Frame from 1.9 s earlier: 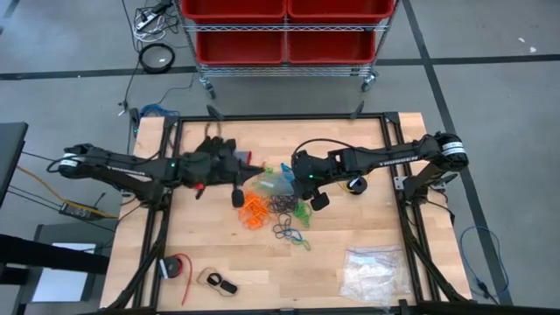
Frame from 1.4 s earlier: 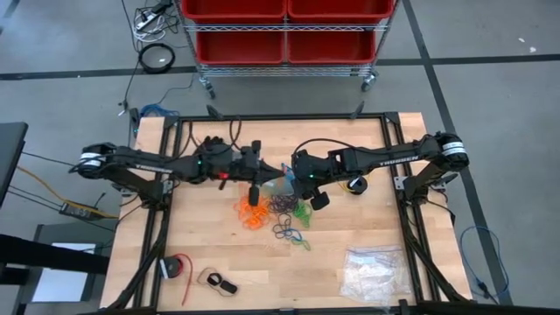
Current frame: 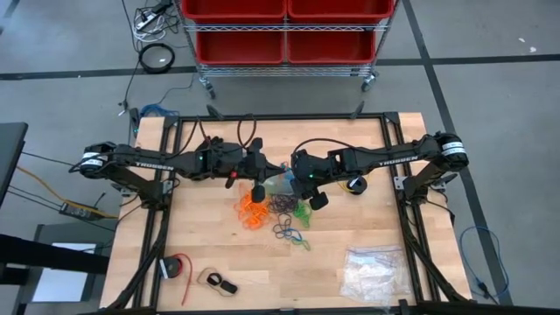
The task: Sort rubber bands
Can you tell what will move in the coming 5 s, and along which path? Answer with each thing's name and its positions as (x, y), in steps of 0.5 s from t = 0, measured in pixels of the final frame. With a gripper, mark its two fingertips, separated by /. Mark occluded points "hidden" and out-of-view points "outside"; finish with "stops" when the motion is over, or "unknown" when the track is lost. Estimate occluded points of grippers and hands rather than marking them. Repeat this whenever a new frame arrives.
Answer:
orange rubber band: (284, 165) (279, 164) (282, 166) (277, 186) stops
orange rubber band: (248, 196) (248, 196) (248, 196) hidden hidden hidden (248, 196) (248, 196) (248, 196) (248, 195) (251, 175)
robot's left gripper: (284, 171)/(284, 171) (279, 163)/(279, 163) (282, 167)/(283, 167) (279, 184)/(279, 184) (274, 183)/(274, 188) (265, 172)/(266, 185) (238, 182)/(241, 194) (235, 183)/(239, 193) (241, 181)/(245, 189) (248, 190)/(248, 191) (249, 173)/(249, 173)

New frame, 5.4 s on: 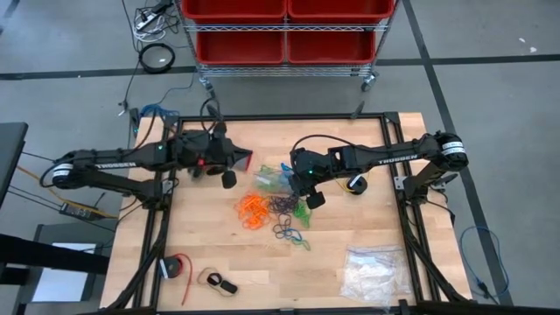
orange rubber band: (253, 158) (274, 161) (281, 172) (280, 177) (281, 181) (280, 179) (280, 171) (278, 171) (277, 173) (276, 178) (275, 183)
robot's left gripper: (253, 153)/(253, 153) (275, 157)/(275, 157) (282, 168)/(282, 168) (281, 175)/(281, 175) (281, 179)/(281, 179) (282, 175)/(282, 176) (282, 163)/(282, 163) (283, 161)/(283, 161) (280, 161)/(280, 161) (276, 166)/(277, 172) (262, 157)/(264, 170)

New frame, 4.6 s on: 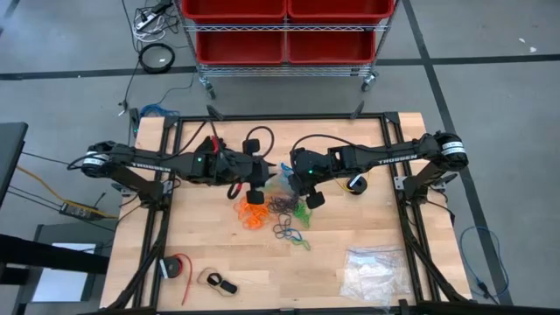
orange rubber band: (276, 179) (275, 184) (275, 184) (275, 184) (275, 184) (275, 186) (275, 186) (276, 188) (277, 191) stops
orange rubber band: (241, 207) (241, 207) (241, 207) (241, 207) (243, 198) (249, 174) (268, 161) (277, 169) (277, 173) (277, 179) (277, 185)
robot's left gripper: (276, 165)/(276, 173) (256, 155)/(258, 168) (246, 193)/(247, 203) (236, 200)/(238, 208) (241, 202)/(241, 203) (249, 165)/(249, 165) (267, 155)/(267, 155) (274, 164)/(274, 164) (273, 167)/(273, 168) (270, 165)/(270, 167) (273, 173)/(273, 175)

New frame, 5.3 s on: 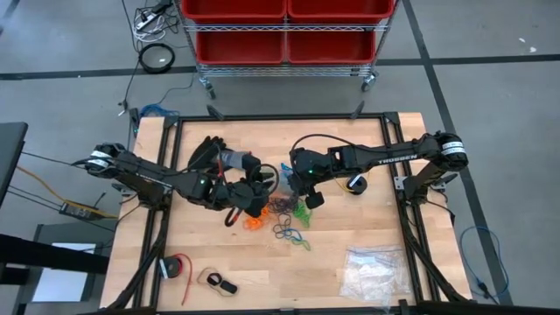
orange rubber band: hidden (252, 199) (252, 199) (252, 199) (253, 198) (255, 193) (263, 173) (280, 169) (283, 176) (284, 182) (285, 184)
robot's left gripper: (274, 174)/(274, 181) (254, 163)/(256, 175) (247, 192)/(248, 202) (244, 192)/(246, 199) (249, 191)/(250, 194) (255, 189)/(255, 189) (259, 171)/(259, 171) (278, 165)/(278, 165) (280, 172)/(280, 172) (277, 163)/(279, 177) (250, 158)/(254, 172)
robot's right gripper: (289, 183)/(289, 183) (290, 182)/(290, 182) (299, 179)/(299, 179) stops

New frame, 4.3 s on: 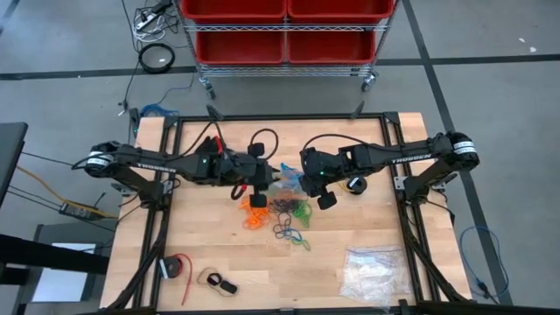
orange rubber band: (250, 205) (250, 205) (250, 205) (250, 205) (251, 204) (253, 202) (254, 198) (254, 194) (251, 191) (252, 190) (254, 184)
robot's left gripper: (280, 171)/(280, 178) (262, 153)/(265, 169) (247, 185)/(249, 197) (247, 198)/(248, 207) (248, 204)/(248, 205) (252, 197)/(252, 197) (249, 188)/(249, 188) (243, 188)/(244, 195) (243, 197)/(244, 203) (243, 197)/(244, 201) (245, 187)/(245, 187)

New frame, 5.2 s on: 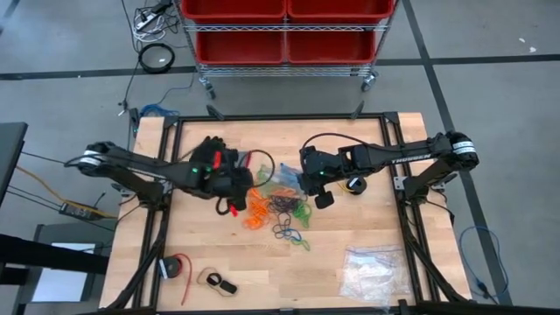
orange rubber band: (255, 180) (267, 175) (278, 169) (285, 166) (285, 166) (287, 164) (291, 164) (288, 170) (286, 175) (285, 184) (285, 188)
robot's left gripper: (249, 174)/(249, 174) (270, 157)/(270, 157) (282, 159)/(282, 159) (286, 167)/(286, 167) (285, 176)/(285, 176) (288, 164)/(288, 164) (286, 160)/(286, 160) (285, 172)/(285, 172) (282, 171)/(282, 172) (279, 168)/(280, 178) (252, 165)/(255, 178)

